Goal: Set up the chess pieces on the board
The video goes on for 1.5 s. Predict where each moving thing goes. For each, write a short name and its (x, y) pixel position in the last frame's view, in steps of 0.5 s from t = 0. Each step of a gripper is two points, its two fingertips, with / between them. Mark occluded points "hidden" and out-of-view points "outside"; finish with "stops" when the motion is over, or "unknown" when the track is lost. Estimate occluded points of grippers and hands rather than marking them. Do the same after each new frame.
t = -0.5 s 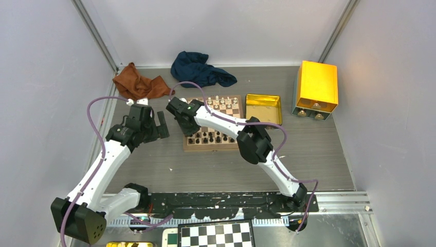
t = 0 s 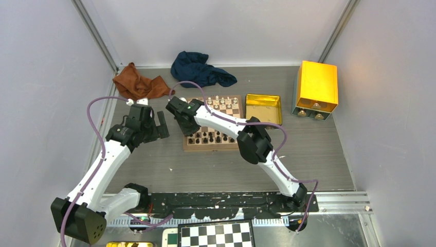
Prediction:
robot's left gripper: (146, 138)/(167, 132) (145, 137)/(166, 132) (138, 122)/(160, 117) (142, 118)/(162, 112)
robot's right gripper: (188, 135)/(192, 133) (186, 126)/(191, 123) (237, 87)/(247, 86) (254, 99)/(268, 99)

